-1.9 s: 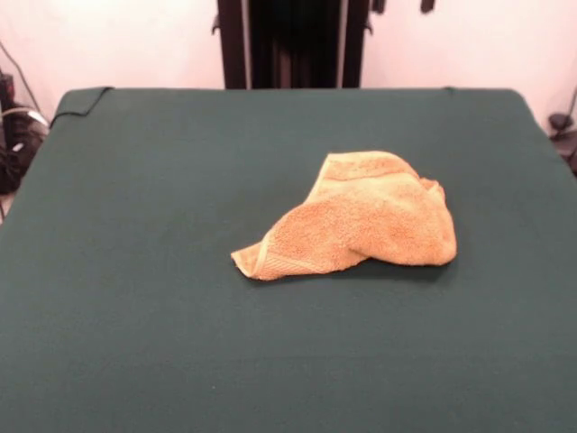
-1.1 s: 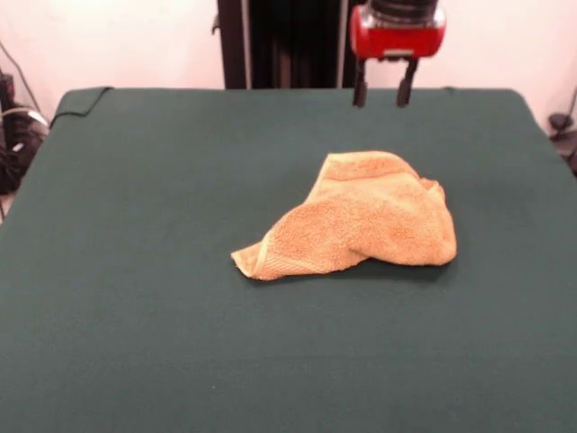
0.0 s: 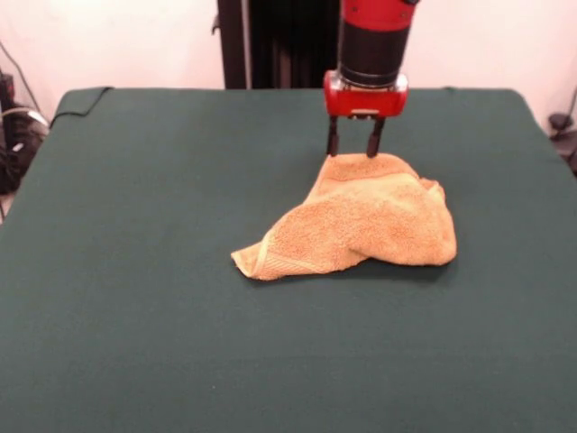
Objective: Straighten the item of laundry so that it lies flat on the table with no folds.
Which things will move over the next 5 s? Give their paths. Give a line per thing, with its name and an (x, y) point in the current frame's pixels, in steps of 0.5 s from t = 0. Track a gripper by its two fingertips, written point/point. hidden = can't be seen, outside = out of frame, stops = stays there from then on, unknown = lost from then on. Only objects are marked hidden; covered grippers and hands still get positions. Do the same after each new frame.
gripper: (371, 156)/(342, 156) (370, 157)/(342, 157) (371, 160)/(342, 159) (373, 155)/(344, 154) (377, 151)/(347, 150) (374, 159)/(344, 158) (370, 176)/(340, 175) (368, 185)/(339, 183) stops

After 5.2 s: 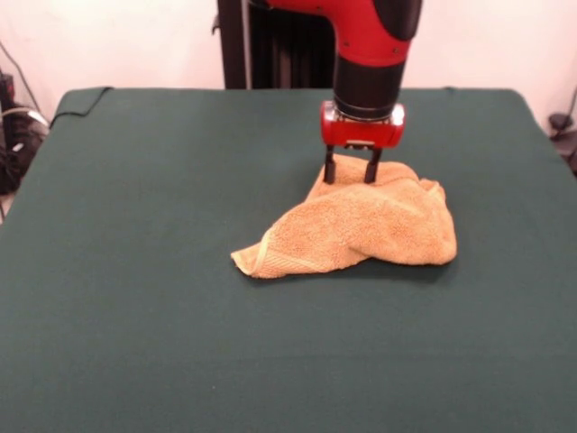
orange towel: (361, 221) (361, 221) (361, 221) (361, 221) (362, 222) (362, 222) (361, 222) (358, 219) (345, 206) (325, 186) (310, 171)
gripper: (369, 185)/(339, 183) (369, 186)/(340, 184) (370, 186)/(340, 184) (365, 185)/(355, 185) (363, 185)/(363, 185) (363, 186)/(363, 186) (363, 185)/(363, 185) (357, 182)/(357, 182) (331, 166)/(331, 166) (295, 137)/(295, 137) (277, 104)/(277, 104)

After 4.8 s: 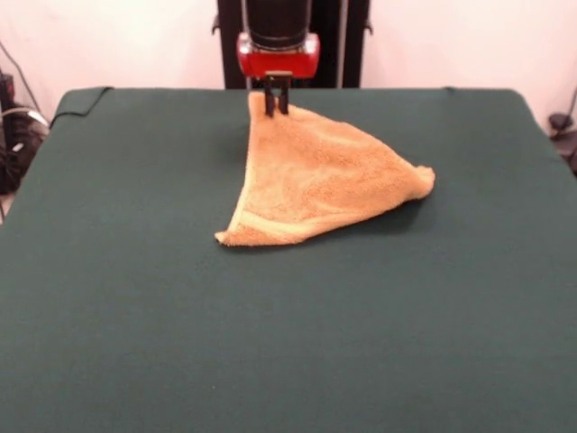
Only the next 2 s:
orange towel: (315, 175) (304, 166) (298, 162) (297, 163) (292, 161)
gripper: (281, 115)/(281, 115) (267, 91)/(267, 91) (256, 85)/(256, 85) (248, 89)/(248, 89) (240, 92)/(240, 92)

